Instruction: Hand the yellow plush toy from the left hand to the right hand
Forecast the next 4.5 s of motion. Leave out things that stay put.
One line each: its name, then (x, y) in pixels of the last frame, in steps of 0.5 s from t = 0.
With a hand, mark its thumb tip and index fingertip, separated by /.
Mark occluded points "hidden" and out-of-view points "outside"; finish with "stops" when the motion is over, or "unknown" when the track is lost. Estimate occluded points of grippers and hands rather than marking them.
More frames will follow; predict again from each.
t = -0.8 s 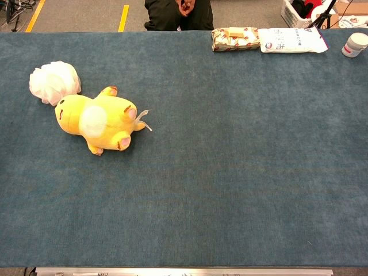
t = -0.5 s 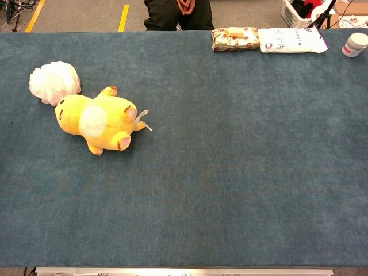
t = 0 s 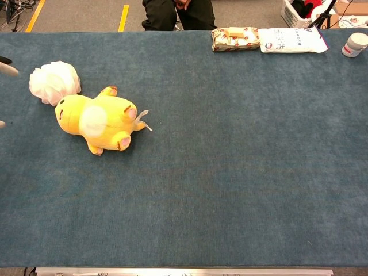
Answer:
yellow plush toy: (99, 120) (99, 120) (99, 121) (103, 124) (103, 113) (108, 91) (125, 70) (143, 71) (140, 70) (156, 68)
left robot hand: (3, 124)/(17, 72) (37, 128)/(53, 82) (56, 135)/(72, 95) (74, 134)/(82, 102) (76, 118)/(78, 88) (79, 93)/(76, 66) (92, 75)/(85, 50) (109, 77)/(101, 52) (108, 78)/(99, 53) (96, 89)/(108, 56)
right robot hand: outside outside outside outside outside outside (240, 87)/(221, 2) (194, 101)/(167, 8) (176, 89)/(147, 10) (189, 83)/(163, 29)

